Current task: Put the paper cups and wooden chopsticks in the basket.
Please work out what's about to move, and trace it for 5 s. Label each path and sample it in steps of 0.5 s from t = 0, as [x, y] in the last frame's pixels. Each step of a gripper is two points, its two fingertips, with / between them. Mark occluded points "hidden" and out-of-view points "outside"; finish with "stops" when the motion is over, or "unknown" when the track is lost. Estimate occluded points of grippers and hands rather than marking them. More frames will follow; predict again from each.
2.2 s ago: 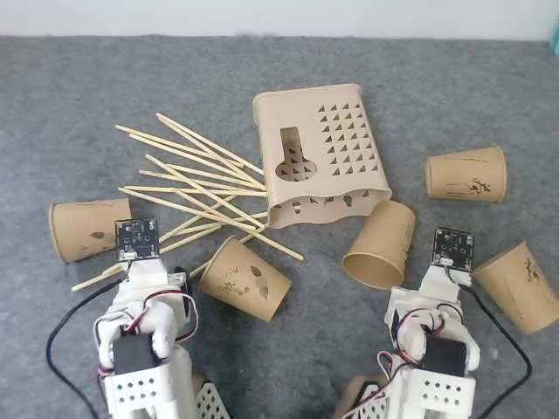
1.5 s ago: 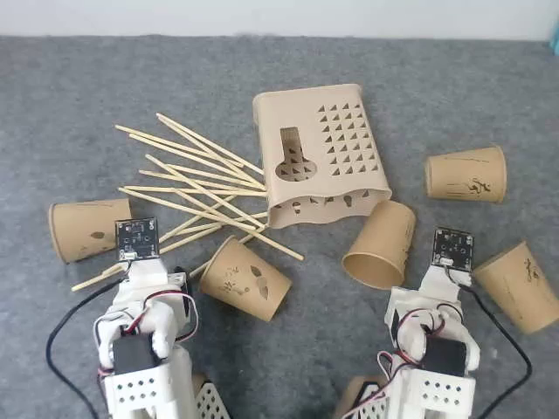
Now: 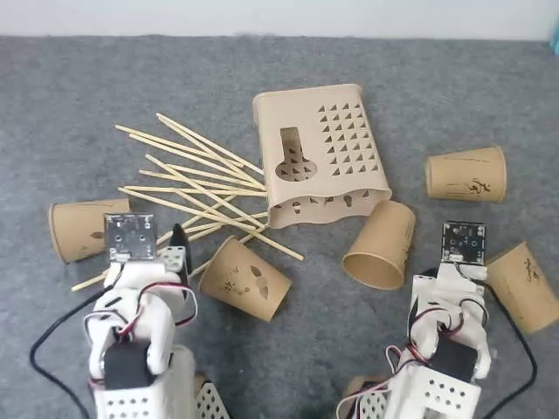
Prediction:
beige plastic basket: [320, 155] [320, 155] [320, 155] [321, 155] [332, 155] [337, 148] [328, 106] [334, 102] stops
brown paper cup: [380, 245] [380, 245] [380, 245] [380, 245] [385, 259] stops
left gripper: [166, 229]/[177, 224] [201, 220]/[221, 220] [236, 211]/[265, 215] [271, 203]/[309, 210] [270, 192]/[277, 194] [266, 144]/[275, 144] [262, 87]/[273, 87] [262, 77]/[314, 84] [211, 62]/[287, 68] [120, 141]/[196, 127] [57, 233]/[116, 202]
right gripper: [428, 271]/[436, 270] [435, 271]/[443, 271] [443, 272]/[450, 272] [450, 273]/[458, 273] stops

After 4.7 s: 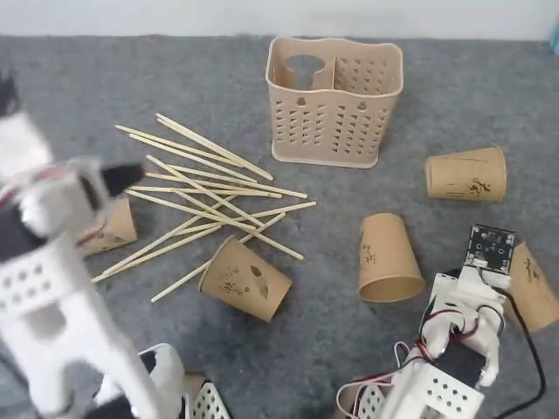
brown paper cup: [92, 230] [92, 230] [97, 225] [91, 223] [114, 185] [187, 102] [273, 42] [344, 42] [357, 46] [363, 69] [365, 75]
left gripper: [74, 196]/[144, 170] [45, 258]/[98, 223] [68, 233]/[112, 200] [86, 214]/[107, 197] [115, 160]/[124, 154] [183, 68]/[193, 64] [276, 11]/[286, 9] [366, 20]/[376, 20] [383, 38]/[393, 39] [371, 52]/[424, 81] [239, 33]/[323, 48]

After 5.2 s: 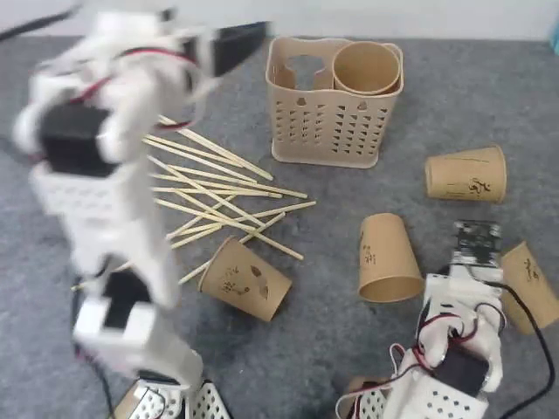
brown paper cup: [389, 259] [389, 259] [389, 259] [387, 259] [383, 259] [381, 241] [394, 165] [388, 80] [367, 25] [387, 38] [380, 48]
left gripper: [175, 22]/[269, 26] [94, 164]/[171, 145] [96, 224]/[147, 202] [105, 231]/[154, 210] [110, 233]/[157, 213] [112, 232]/[159, 212] [112, 229]/[157, 207] [114, 228]/[157, 203] [118, 230]/[162, 204] [118, 231]/[162, 207] [134, 230]/[181, 211]
right gripper: [441, 269]/[454, 265] [412, 279]/[433, 243] [397, 293]/[399, 252] [395, 283]/[401, 252] [391, 254]/[395, 239] [400, 225]/[405, 218] [423, 160]/[431, 154] [421, 75]/[430, 70] [400, 19]/[409, 16] [418, 33]/[426, 31] [445, 67]/[469, 70]

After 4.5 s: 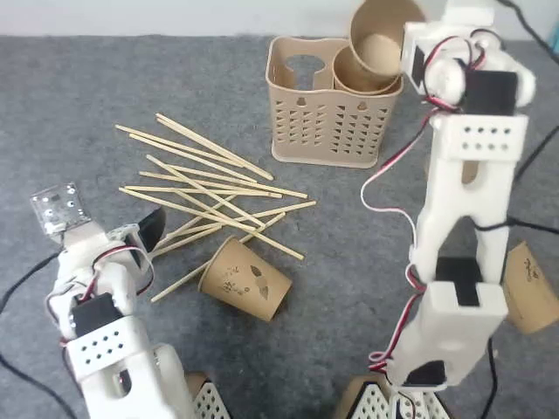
brown paper cup: [387, 38] [380, 48] [373, 58] [367, 66] stops
left gripper: [118, 231]/[162, 207] [134, 230]/[181, 211] [149, 228]/[200, 216] [166, 230]/[217, 224] [189, 243]/[230, 248] [210, 255]/[239, 267] [223, 263]/[231, 269] [220, 245]/[229, 250] [205, 237]/[237, 251] [216, 264]/[256, 297] [229, 278]/[238, 285]
right gripper: [418, 33]/[426, 31] [445, 67]/[469, 70] [472, 100]/[512, 108] [491, 137]/[543, 150] [480, 191]/[529, 203] [472, 234]/[517, 244] [472, 234]/[517, 244] [472, 234]/[517, 244] [466, 238]/[512, 249] stops

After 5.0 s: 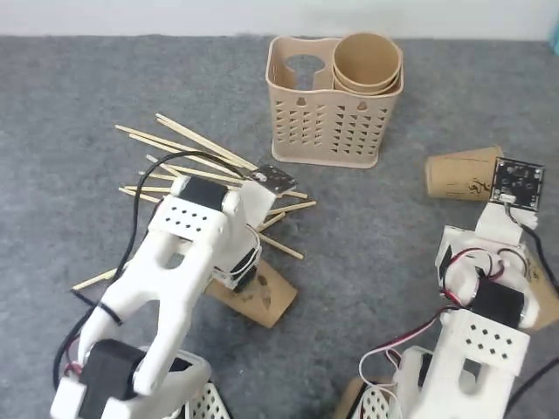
brown paper cup: [250, 285] [237, 221] [225, 157] [266, 101] [341, 51] [351, 36] [355, 42] [368, 56] stops
left gripper: [229, 278]/[238, 285] [227, 211]/[237, 215] [226, 144]/[237, 145] [274, 80]/[285, 80] [355, 18]/[366, 18] [373, 7]/[383, 7] [374, 30]/[399, 44] [377, 54]/[438, 98] [336, 65]/[415, 107] [345, 179]/[371, 189] [368, 204]/[387, 213]
right gripper: [466, 238]/[512, 249] [462, 243]/[507, 252] [458, 247]/[502, 256] [457, 249]/[500, 257] [458, 248]/[500, 257] [458, 248]/[500, 257] [456, 247]/[499, 256] [453, 246]/[496, 255] [467, 234]/[511, 248] [535, 279]/[557, 306] outside

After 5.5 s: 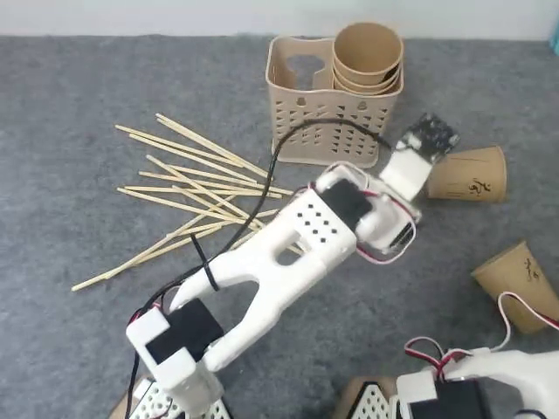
brown paper cup: [519, 287] [519, 287] [516, 278] [510, 264] [506, 256] [506, 256] [506, 256] [506, 256] [510, 261] [521, 271] [541, 280]
left gripper: [391, 229]/[402, 236] [318, 217]/[328, 223] [274, 213]/[285, 216] [251, 210]/[262, 213] [240, 212]/[250, 214] stops
right gripper: outside outside outside [536, 287]/[557, 300] [525, 252]/[551, 264] [509, 212]/[541, 223] [492, 195]/[528, 202] [476, 179]/[515, 182] [491, 208]/[527, 209] [512, 237]/[546, 237] [537, 251]/[557, 255]

